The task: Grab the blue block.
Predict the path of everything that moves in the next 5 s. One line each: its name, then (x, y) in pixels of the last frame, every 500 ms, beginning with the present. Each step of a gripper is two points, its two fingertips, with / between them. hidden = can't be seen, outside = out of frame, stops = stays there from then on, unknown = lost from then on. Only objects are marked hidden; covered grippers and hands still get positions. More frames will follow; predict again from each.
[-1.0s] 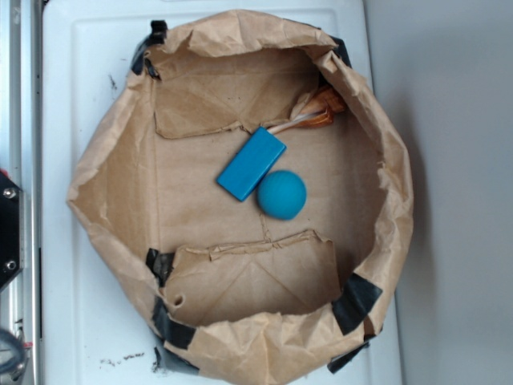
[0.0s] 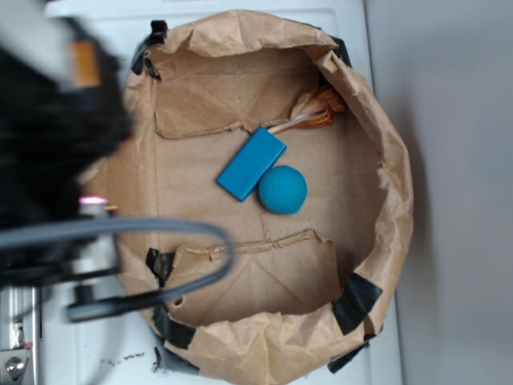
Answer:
black robot gripper: (64, 136)/(80, 217) (100, 140)/(115, 218) (176, 160)/(210, 226) (215, 146)/(251, 204) (210, 155)/(244, 213) (208, 164)/(242, 221) (224, 168)/(258, 225) (264, 155)/(295, 208) (270, 162)/(301, 213) (269, 166)/(299, 216) (266, 157)/(297, 209)

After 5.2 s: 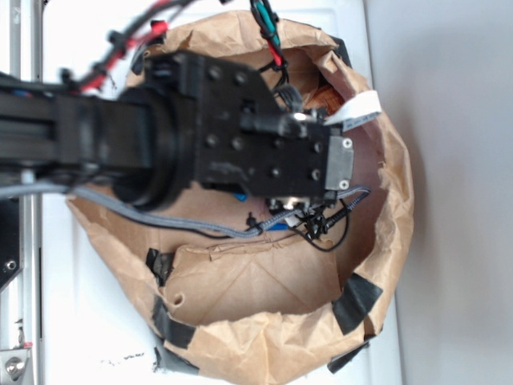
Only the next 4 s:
blue block: (251, 164) hidden (251, 164) (250, 165) (248, 167) (249, 167) (242, 164) (232, 160) (227, 158)
teal ball: hidden hidden (289, 191) (291, 193) (294, 197) (303, 195) (300, 186) (296, 176) (294, 169)
black robot gripper: (265, 152)/(297, 205) (281, 169)/(306, 219) (261, 151)/(291, 206) (246, 147)/(278, 201) (235, 152)/(266, 202) (243, 149)/(268, 183) (236, 143)/(262, 178) (226, 135)/(255, 176) (220, 131)/(251, 174)

